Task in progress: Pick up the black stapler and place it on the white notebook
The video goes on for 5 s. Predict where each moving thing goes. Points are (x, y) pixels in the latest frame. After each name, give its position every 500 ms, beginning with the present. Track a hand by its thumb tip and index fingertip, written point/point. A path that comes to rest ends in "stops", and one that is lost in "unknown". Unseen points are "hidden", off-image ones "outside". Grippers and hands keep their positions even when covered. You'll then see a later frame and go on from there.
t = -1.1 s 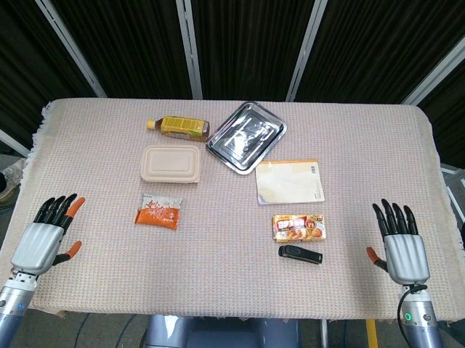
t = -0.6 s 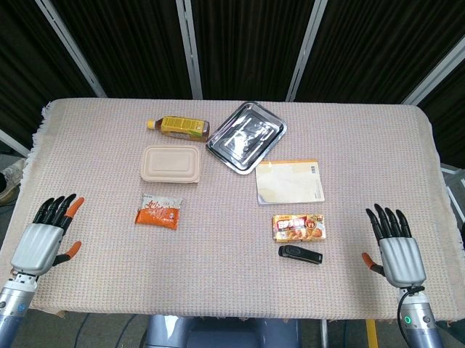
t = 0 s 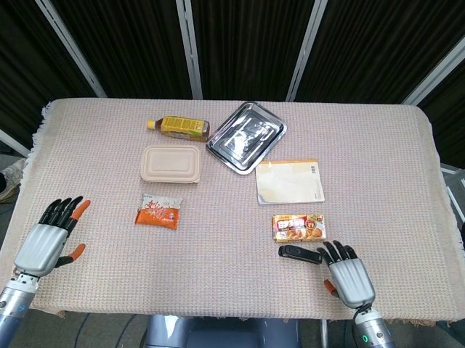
black stapler: (300, 254) (300, 254) (300, 254) (302, 259) (300, 253) (288, 227) (283, 204) (280, 186) stops
left robot hand: (84, 245)/(89, 202) (79, 244)/(84, 200) (79, 243)/(83, 199) (79, 242)/(82, 198) (80, 243)/(84, 200) (82, 244)/(87, 200) (78, 239)/(81, 195) (76, 235)/(77, 191) stops
right robot hand: (325, 281)/(318, 249) (310, 276)/(301, 244) (307, 270)/(300, 241) (305, 270)/(299, 244) (303, 263)/(298, 238) (294, 238)/(288, 210) (287, 212)/(281, 187) (280, 191)/(279, 169) (277, 188)/(276, 167) (282, 192)/(277, 165) (288, 195)/(280, 157)

